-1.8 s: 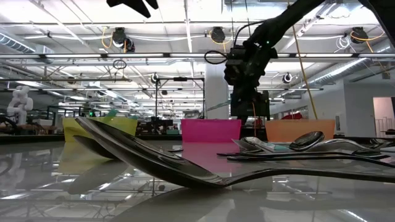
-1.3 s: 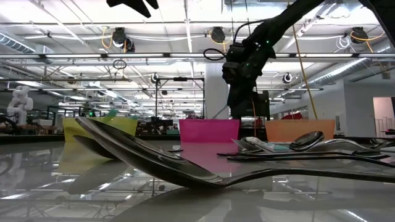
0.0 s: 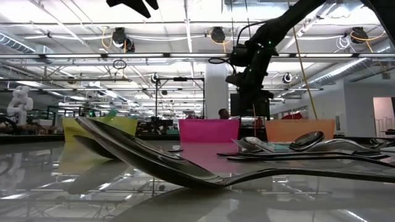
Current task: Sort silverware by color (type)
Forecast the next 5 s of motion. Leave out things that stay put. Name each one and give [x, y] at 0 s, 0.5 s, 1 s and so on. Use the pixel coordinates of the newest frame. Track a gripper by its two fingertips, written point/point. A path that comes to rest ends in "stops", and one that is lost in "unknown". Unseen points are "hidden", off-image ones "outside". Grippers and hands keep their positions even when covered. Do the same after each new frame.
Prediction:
pink plastic bin: [209, 131] [209, 131] [205, 120] [195, 131] stops
robot's left gripper: [151, 18]/[158, 11] [151, 19]/[157, 11] [151, 18]/[157, 10] [150, 16]/[157, 7] [150, 16]/[157, 8] [150, 16]/[157, 8] [150, 15]/[157, 7] [150, 14]/[157, 6] [149, 9]/[156, 0] stops
robot's right gripper: [243, 113]/[244, 113] [241, 113]/[241, 113] [239, 120]/[239, 120] [237, 117]/[237, 117] [230, 113]/[230, 113] [225, 120]/[225, 120] [238, 98]/[238, 99] [253, 81]/[253, 82] [278, 107]/[274, 112] [295, 122]/[282, 126] [310, 139]/[298, 141]

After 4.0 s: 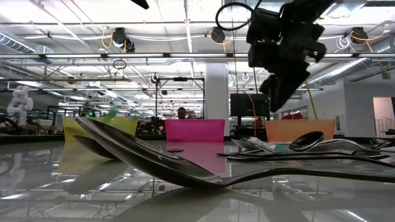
metal fork: [260, 148] [260, 148] [260, 148] [260, 148] [260, 148] [258, 147] [249, 135] [235, 108] [225, 86] [217, 63] [207, 31]
spoon with teal-taped handle: [269, 146] [271, 145] [274, 145] [276, 145] [276, 145] [272, 145] [256, 137] [241, 122] [239, 128] [235, 144] [235, 144]
plain metal spoon: [289, 147] [289, 147] [289, 147] [289, 147] [289, 147] [289, 147] [289, 147] [289, 147] [292, 146] [297, 146] [297, 146]
robot's left gripper: [149, 9]/[156, 0] [149, 8]/outside [148, 8]/outside [148, 8]/outside [149, 9]/outside [155, 18]/[164, 9] [164, 10]/outside [164, 11]/outside [163, 10]/outside [164, 10]/outside outside
robot's right gripper: [278, 107]/[274, 112] [295, 122]/[282, 126] [310, 139]/[298, 141] [301, 141]/[291, 142] [293, 144]/[282, 144] [292, 153]/[291, 153] [282, 135]/[281, 135] [261, 106]/[260, 106] [251, 91]/[250, 91] [240, 65]/[240, 66] [226, 38]/[226, 39]

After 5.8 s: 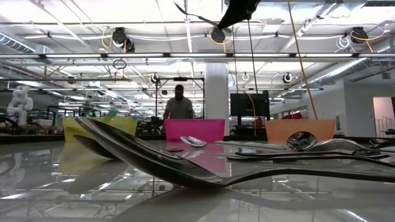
metal fork: [202, 18] [201, 28] [197, 82] [195, 102] [194, 112] [194, 113] hidden hidden hidden hidden hidden
robot's left gripper: outside outside outside [181, 0]/outside [177, 8]/outside [177, 8]/outside [177, 7]/outside [164, 19]/[173, 11] [182, 32]/[185, 28] [222, 51]/[224, 43] [229, 105]/[229, 103]
robot's right gripper: [220, 29]/[220, 29] [213, 39]/[214, 40] [205, 83]/[206, 83] [208, 114]/[208, 114] [211, 115]/[211, 116] [211, 115]/[212, 116] [212, 109]/[215, 110] [231, 69]/[233, 72] [264, 42]/[265, 47] [295, 47]/[295, 52] [310, 29]/[309, 35]

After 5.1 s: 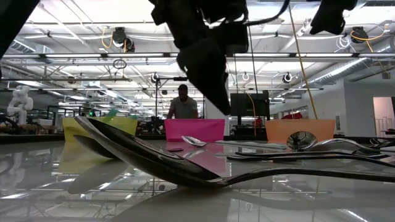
spoon with teal-taped handle: [235, 144] [235, 144] [233, 143] [229, 126] [232, 62] [211, 64] [204, 67] [199, 73] [201, 99] [200, 111] [199, 117]
robot's left gripper: [229, 113]/[227, 112] [228, 127]/[225, 129] [230, 147]/[226, 149] [235, 123]/[234, 123] [236, 57]/[236, 57] [215, 65]/[215, 65] [209, 67]/[210, 67] [205, 74]/[205, 73] [214, 99]/[215, 98] [207, 111]/[207, 111] [201, 119]/[201, 119]
robot's right gripper: [312, 26]/[311, 33] [314, 23]/[313, 30] [311, 23]/[311, 30] [283, 23]/[285, 30] [270, 27]/[273, 33] [282, 22]/[287, 28] [278, 29]/[282, 33] [274, 35]/[277, 38] [284, 30]/[286, 33] stops

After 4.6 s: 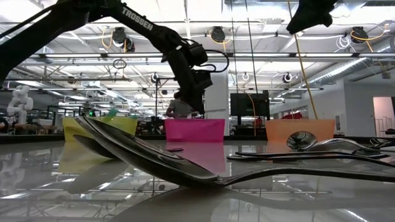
pink plastic bin: [195, 131] [195, 131] [192, 130] [190, 130] [190, 130] [190, 130] [190, 130] [193, 130] [200, 130] [205, 130] [204, 130]
robot's left gripper: [203, 113]/[204, 113] [202, 119]/[203, 118] [195, 127]/[196, 127] [198, 110]/[201, 110] [204, 105]/[206, 103] [201, 113]/[201, 113] [198, 123]/[198, 123] [208, 123]/[208, 123] [219, 121]/[219, 121] [220, 117]/[220, 118] [211, 87]/[214, 85]
robot's right gripper: [287, 31]/[290, 34] [285, 31]/[287, 34] [278, 33]/[282, 36] [278, 34]/[281, 36] [278, 34]/[281, 36] [278, 34]/[281, 36] [280, 35]/[282, 37] [279, 35]/[282, 37] [279, 35]/[281, 37] [279, 35]/[281, 37] [291, 42]/[293, 46]

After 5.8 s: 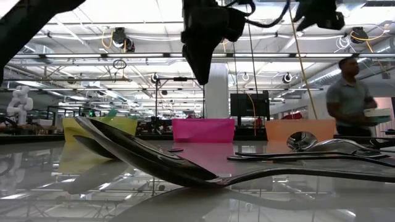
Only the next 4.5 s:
spoon with teal-taped handle: [365, 147] [365, 147] [365, 147] [365, 147] [365, 147] [367, 149] [367, 126] [364, 63] [336, 54] [318, 54]
robot's left gripper: [201, 84]/[203, 82] [167, 66]/[166, 64] [110, 60]/[110, 55] [82, 69]/[79, 66] [78, 59]/[77, 56] [58, 59]/[57, 56] [56, 58]/[55, 55] [64, 60]/[62, 57] [89, 60]/[88, 59] [116, 57]/[116, 57]
robot's right gripper: [294, 22]/[297, 30] [300, 17]/[304, 27] [361, 64]/[373, 72] outside outside outside outside outside [339, 53]/[341, 55] [301, 59]/[303, 61]

